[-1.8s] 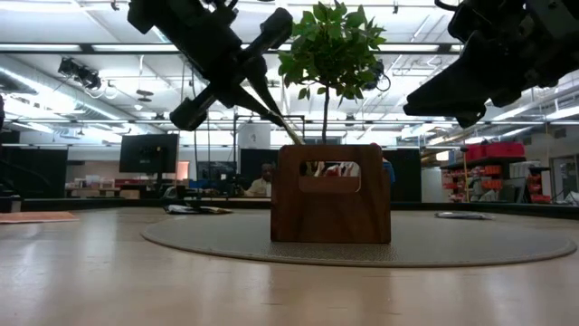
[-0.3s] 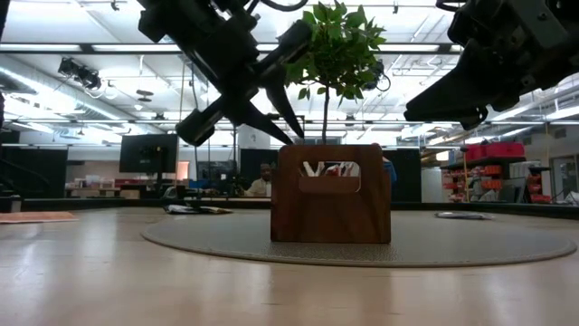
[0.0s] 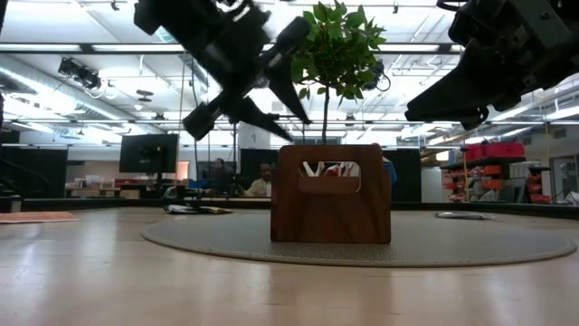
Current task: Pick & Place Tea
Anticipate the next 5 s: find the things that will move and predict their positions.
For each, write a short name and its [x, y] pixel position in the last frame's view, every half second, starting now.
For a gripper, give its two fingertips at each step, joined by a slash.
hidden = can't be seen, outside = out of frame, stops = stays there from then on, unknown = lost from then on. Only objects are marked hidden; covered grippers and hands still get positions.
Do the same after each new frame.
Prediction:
robot's left gripper: [307, 122]/[292, 138] [302, 87]/[298, 87] outside [263, 59]/[262, 58] [228, 144]/[228, 144] [216, 158]/[217, 163] [206, 171]/[207, 183] [212, 188]/[208, 206] [215, 195]/[210, 212] [213, 200]/[210, 211] [218, 200]/[218, 201]
robot's right gripper: [409, 108]/[406, 116] [409, 108]/[406, 116] [408, 87]/[404, 96] [411, 90]/[406, 98] [411, 92]/[406, 100] [412, 99]/[407, 106] [407, 103]/[403, 109] stops

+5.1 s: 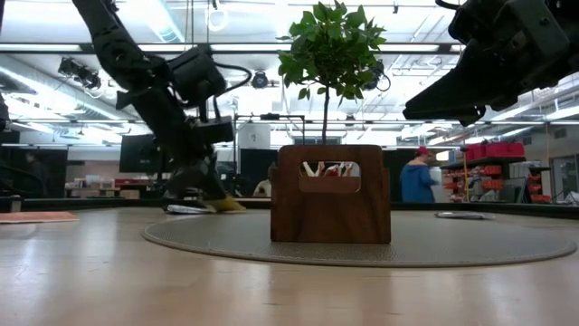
yellow tea packet: [223, 204] [221, 203] [246, 164] [271, 125] [298, 96] [312, 98] [318, 133] [322, 152] [322, 164] [318, 175] [317, 177]
robot's left gripper: [223, 196]/[223, 196] [222, 195]/[222, 195] [232, 167]/[232, 167] [260, 113]/[260, 113] [292, 61]/[292, 61] [297, 71]/[297, 71] [298, 107]/[298, 107] [300, 114]/[300, 114] [295, 131]/[295, 131] [297, 128]/[294, 131] [326, 75]/[317, 95]
robot's right gripper: [408, 107]/[405, 114] [408, 117]/[406, 122] [411, 124]/[409, 128] [420, 133]/[418, 137] [453, 105]/[445, 115] [453, 104]/[445, 115] [450, 106]/[444, 116] [448, 109]/[442, 119] stops

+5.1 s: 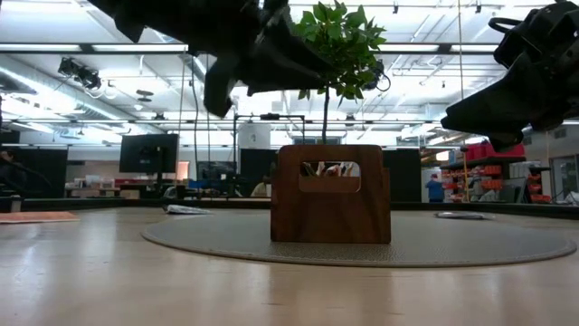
robot's left gripper: [328, 67]/[322, 83] [326, 72]/[327, 70] [299, 31]/[298, 27] [262, 56]/[261, 53] [225, 69]/[224, 66] [213, 75]/[213, 74] [218, 100]/[218, 101] [135, 126]/[133, 127] [36, 161]/[7, 170] [27, 166]/outside [7, 207]/outside
robot's right gripper: [448, 112]/[442, 122] [448, 112]/[442, 122] [449, 111]/[442, 121] [454, 98]/[445, 111] [435, 105]/[427, 113] [431, 108]/[425, 116] [433, 126]/[428, 132] [434, 128]/[429, 134] stops

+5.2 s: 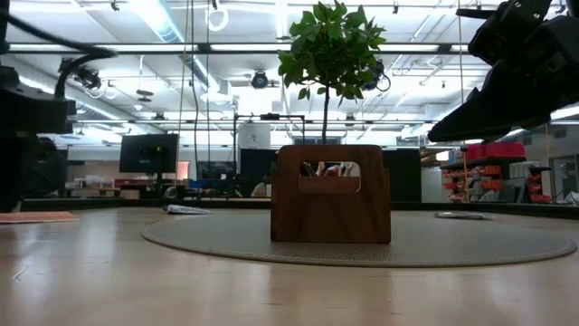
orange and white tea packet: [33, 217] [41, 216] [49, 208] [92, 169] [170, 104] [243, 46] [280, 20] [288, 13] [287, 14] [290, 17] [293, 26]
robot's left gripper: [10, 208]/outside [36, 215]/[14, 222] [35, 217]/[35, 217] [94, 150]/[94, 150] [168, 83]/[168, 83] [234, 17]/[234, 17] outside outside outside outside [266, 9]/outside
robot's right gripper: [435, 131]/[430, 136] [435, 131]/[430, 136] [435, 131]/[430, 137] [429, 113]/[423, 118] [420, 81]/[411, 88] [401, 65]/[393, 70] [374, 26]/[361, 36] [328, 29]/[319, 36] outside/[302, 3] [308, 10]/[307, 10] [320, 30]/[319, 30]

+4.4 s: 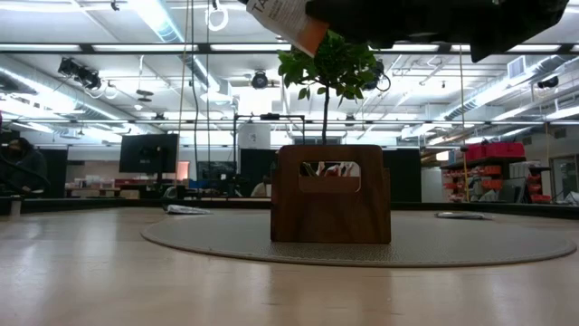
yellow tea packet: [317, 177] [317, 177] [317, 177] [317, 177] [317, 177] [317, 177] [317, 177] [317, 177] [332, 177] [342, 177] [342, 177]
orange and white tea packet: [289, 15] [293, 24] [296, 33] [299, 42] [295, 50] [291, 59] [287, 67] [287, 110] [296, 145] [304, 156] [306, 162]
robot's left gripper: outside [270, 4]/outside [274, 22]/[269, 11] [277, 28]/[270, 15] [277, 34]/[275, 25] [276, 32]/[276, 32] [268, 59]/[268, 59] [272, 89]/[272, 88] [282, 125]/[282, 125] [284, 147]/[284, 147] [281, 144]/[281, 144]
robot's right gripper: [308, 9]/[306, 10] [316, 25]/[316, 25] [320, 33]/[319, 34] [311, 42]/[311, 43] [311, 29]/[311, 30] [314, 34]/[310, 41] [363, 65]/[355, 75] [388, 68]/[377, 78] [410, 77]/[396, 84] [417, 79]/[404, 85] [418, 81]/[405, 88]

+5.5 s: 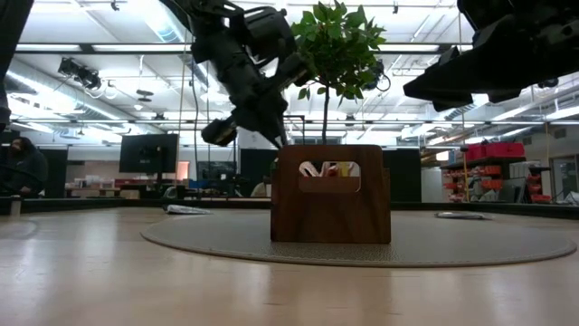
orange and white tea packet: [302, 169] [297, 170] [314, 164] [312, 177] stops
robot's left gripper: [284, 148]/[284, 148] [274, 154]/[274, 154] [297, 140]/[298, 139] [310, 139]/[320, 127] [313, 140]/[330, 116] [335, 83]/[345, 68] [354, 29]/[362, 13] [291, 13]/outside [238, 17]/outside [208, 24]/[196, 8] [222, 33]/[214, 22]
robot's right gripper: [420, 83]/[407, 89] [420, 83]/[407, 89] [420, 83]/[407, 90] [421, 87]/[407, 94] [421, 88]/[408, 94] [431, 53]/[414, 63] outside/[418, 11] outside/[431, 12] [442, 8]/[431, 21] [475, 67]/[470, 74] [473, 166]/[474, 176]

